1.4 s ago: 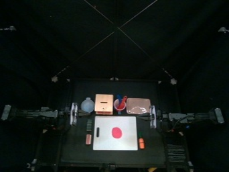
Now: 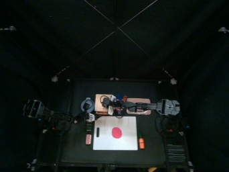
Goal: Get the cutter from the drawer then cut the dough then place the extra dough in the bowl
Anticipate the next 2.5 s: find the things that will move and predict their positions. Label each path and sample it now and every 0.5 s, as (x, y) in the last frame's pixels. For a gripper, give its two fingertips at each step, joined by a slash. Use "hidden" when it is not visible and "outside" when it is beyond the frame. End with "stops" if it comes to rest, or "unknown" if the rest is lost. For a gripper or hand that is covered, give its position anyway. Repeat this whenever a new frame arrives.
left gripper: (99, 113)/(101, 116) (102, 113)/(103, 116) (104, 112)/(105, 115) (104, 113)/(106, 114) (104, 114)/(105, 115) (104, 118)/(105, 119)

